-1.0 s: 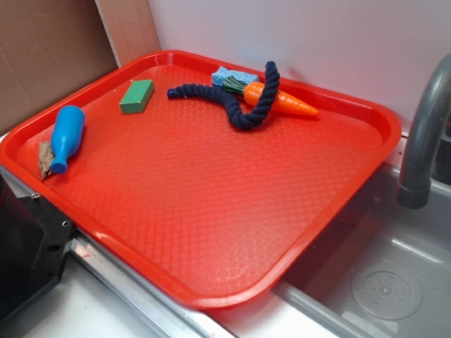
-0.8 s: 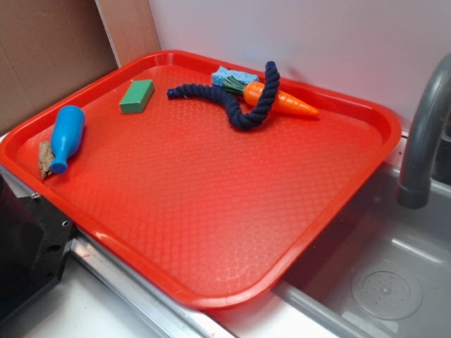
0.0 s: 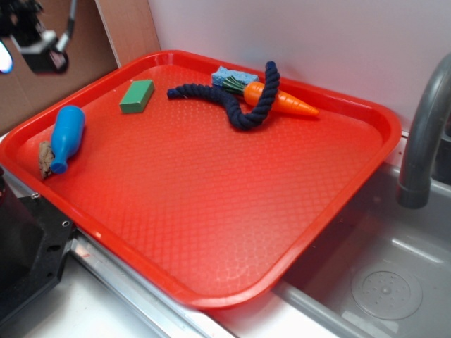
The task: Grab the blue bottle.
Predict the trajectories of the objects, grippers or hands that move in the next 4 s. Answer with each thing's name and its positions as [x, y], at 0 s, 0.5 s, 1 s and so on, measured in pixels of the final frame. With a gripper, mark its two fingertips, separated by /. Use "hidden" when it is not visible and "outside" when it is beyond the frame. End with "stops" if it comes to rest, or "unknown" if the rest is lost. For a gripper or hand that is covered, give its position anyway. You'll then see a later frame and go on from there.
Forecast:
blue bottle: [68, 135] [66, 136] [68, 143] [65, 111] [62, 80] [58, 49] [46, 0] hidden hidden
robot's right gripper: [8, 70]/[53, 71] [41, 131]/[84, 130] [59, 144]/[101, 146] [53, 151]/[94, 154] [53, 149]/[88, 152] [67, 77]/[101, 77] outside outside outside

